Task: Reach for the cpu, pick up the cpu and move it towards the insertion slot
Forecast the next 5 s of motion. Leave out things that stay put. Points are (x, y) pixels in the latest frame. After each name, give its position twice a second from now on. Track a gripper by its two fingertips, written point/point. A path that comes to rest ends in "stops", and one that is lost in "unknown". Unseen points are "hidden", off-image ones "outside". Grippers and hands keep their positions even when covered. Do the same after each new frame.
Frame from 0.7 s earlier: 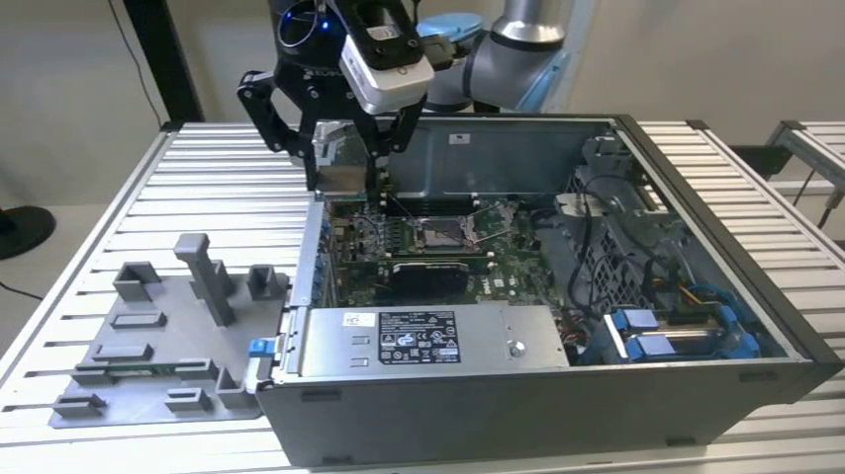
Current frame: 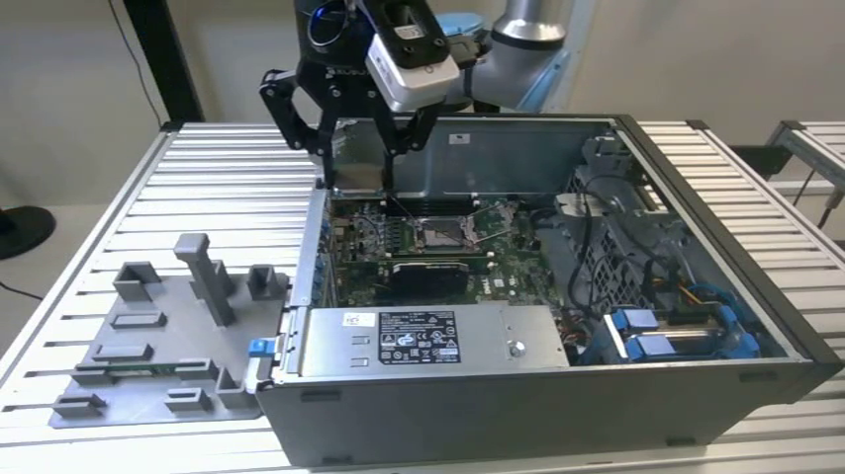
square metallic CPU: (358, 176) (373, 172) (387, 168) (398, 164) (409, 159) (419, 156) (428, 153) (434, 150) (441, 146) stops
gripper: (363, 184)/(363, 184) (378, 179)/(378, 179) (391, 173)/(391, 173) (403, 167)/(403, 167) (413, 163)/(413, 163) (421, 159)/(421, 159) (428, 155)/(428, 155) (434, 152)/(434, 152) (440, 150)/(440, 150) stops

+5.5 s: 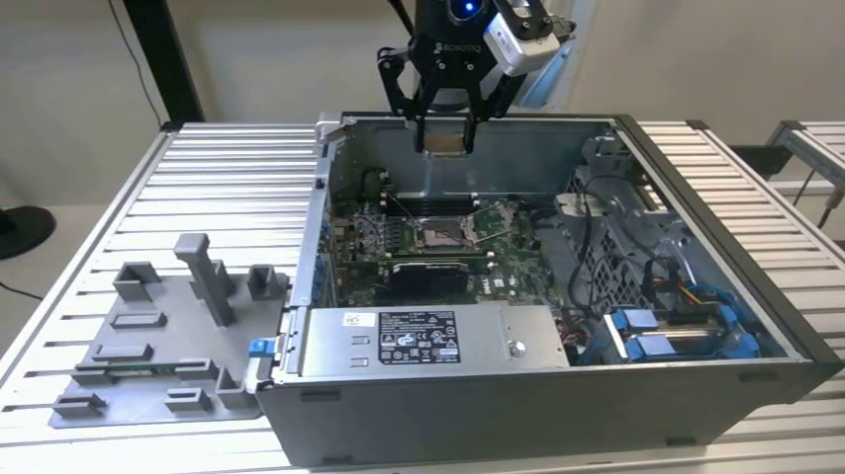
square metallic CPU: (445, 144) (446, 144) (453, 144) (459, 143) (466, 142) (464, 139) (462, 136) (460, 133) (459, 131) stops
gripper: (444, 147)/(444, 147) (444, 147)/(444, 147) (451, 147)/(451, 147) (462, 146)/(462, 146) (465, 145)/(465, 145) (464, 143)/(464, 143) (462, 139)/(462, 139) (460, 135)/(460, 135) (458, 132)/(458, 132) (457, 131)/(457, 131) (451, 131)/(451, 131)

